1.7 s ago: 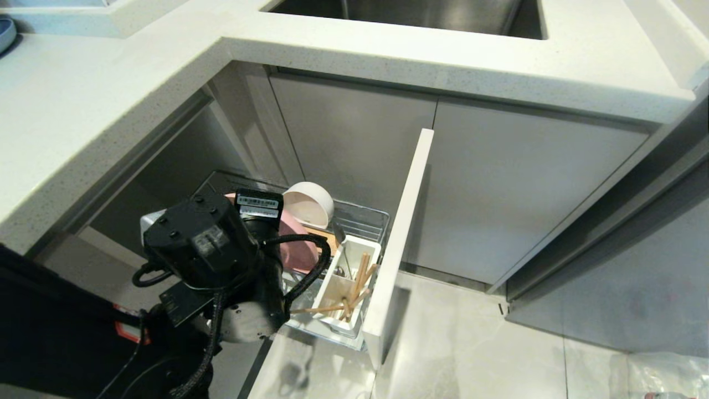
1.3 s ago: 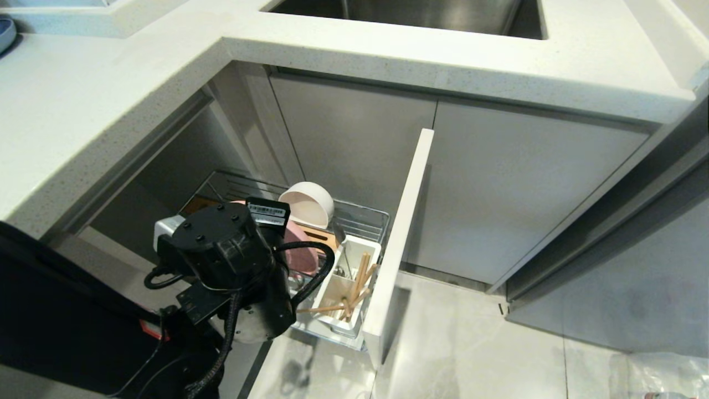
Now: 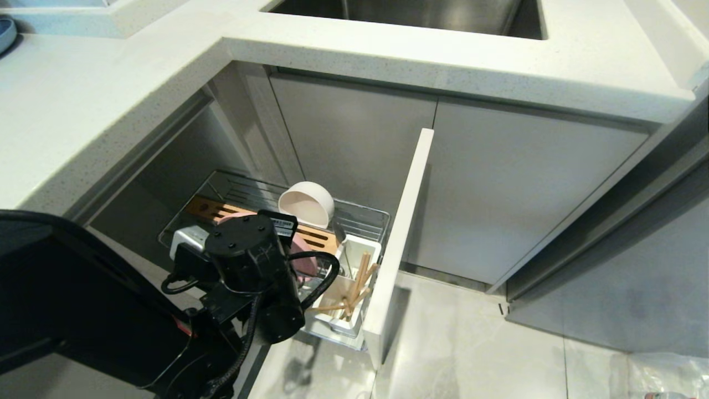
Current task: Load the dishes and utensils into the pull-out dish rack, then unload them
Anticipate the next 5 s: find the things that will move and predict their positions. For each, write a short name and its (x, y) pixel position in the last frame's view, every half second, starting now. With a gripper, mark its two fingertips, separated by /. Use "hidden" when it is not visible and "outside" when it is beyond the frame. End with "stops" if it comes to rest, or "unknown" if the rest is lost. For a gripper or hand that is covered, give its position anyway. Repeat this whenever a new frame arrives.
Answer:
robot's left gripper: (265, 218)/(266, 217) (266, 221)/(267, 220) (262, 231)/(271, 209) (258, 242)/(279, 201) (253, 227)/(268, 198) (247, 190)/(248, 189) (189, 121)/(190, 120) outside outside outside outside

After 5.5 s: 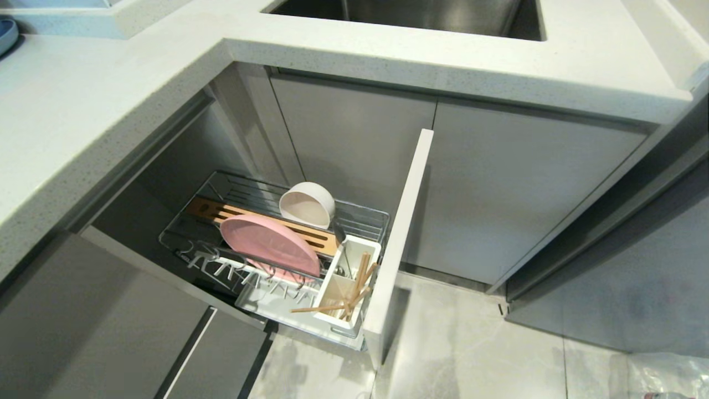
robot's left gripper: outside outside outside outside outside outside outside outside (17, 11)/(19, 10) (142, 178)/(143, 177) (214, 220)/(215, 219)

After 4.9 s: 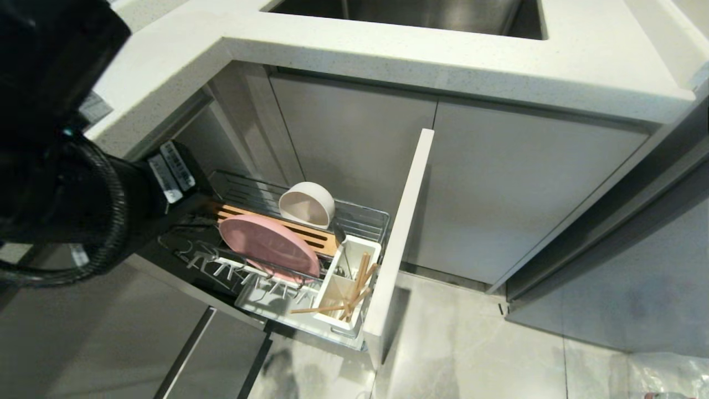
pink plate: (269, 249) (269, 249) (269, 249) (269, 249) (269, 249) (267, 248) (257, 245) (246, 242) (235, 238) (180, 171) (84, 80)
robot's left gripper: (207, 218)/(208, 217) (245, 228)/(246, 227) (230, 244)/(269, 220) (229, 248)/(278, 216) (231, 252)/(282, 217) (248, 244)/(271, 228) (254, 237)/(263, 230) (254, 219)/(259, 215) (266, 207)/(268, 205) (231, 169)/(234, 167) (75, 33)/(78, 31)

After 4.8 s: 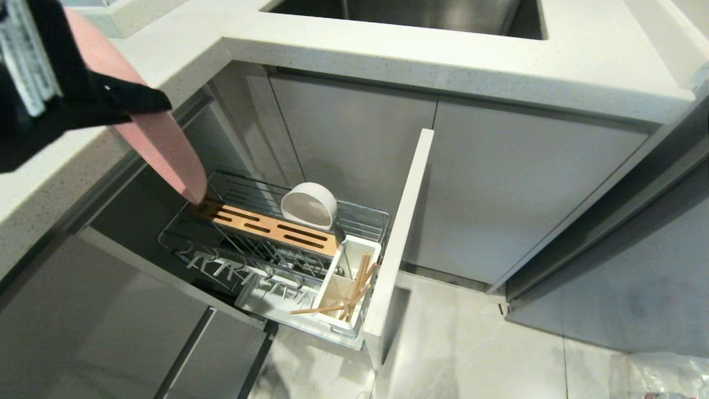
pink plate: (128, 103) (19, 46) hidden hidden hidden hidden hidden hidden hidden hidden hidden
robot's left gripper: (154, 100)/(157, 98) outside outside outside outside outside outside outside outside outside outside

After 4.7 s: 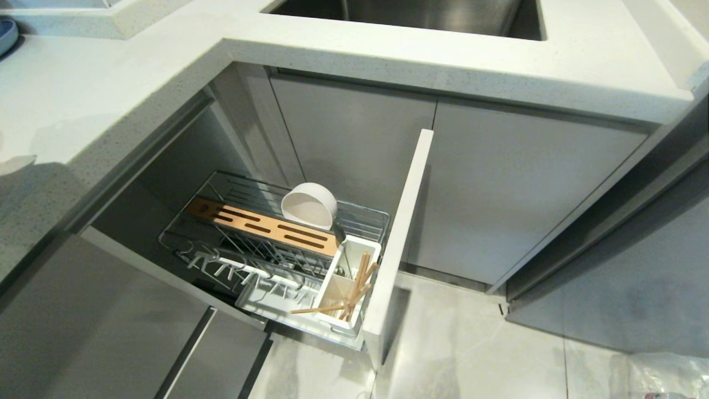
robot's left gripper: outside outside outside outside outside (86, 35)/(88, 33) (197, 150)/(198, 148) (261, 200)/(262, 199) (299, 205)/(300, 204) (292, 214)/(313, 197) (295, 202)/(329, 175)

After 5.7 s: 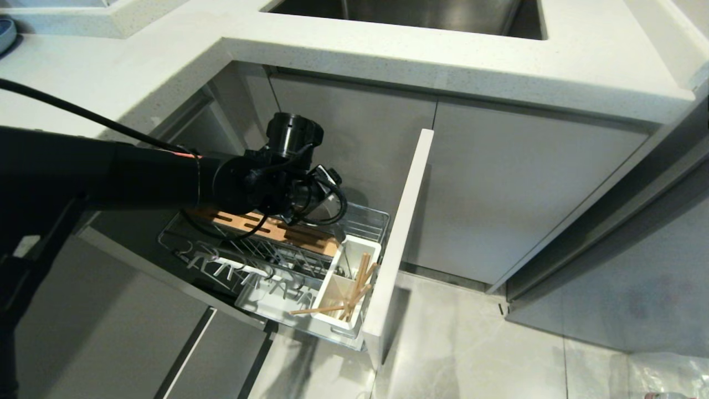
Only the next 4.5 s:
white bowl: (309, 207) (307, 207) (297, 196) (287, 184) (235, 133) (185, 84) hidden hidden hidden hidden
robot's left gripper: (301, 210)/(339, 181) (310, 207)/(333, 190) (319, 196)/(320, 195) (313, 174)/(314, 173) (296, 133)/(297, 132) (186, 37)/(187, 35) (28, 14)/(30, 14) outside outside outside

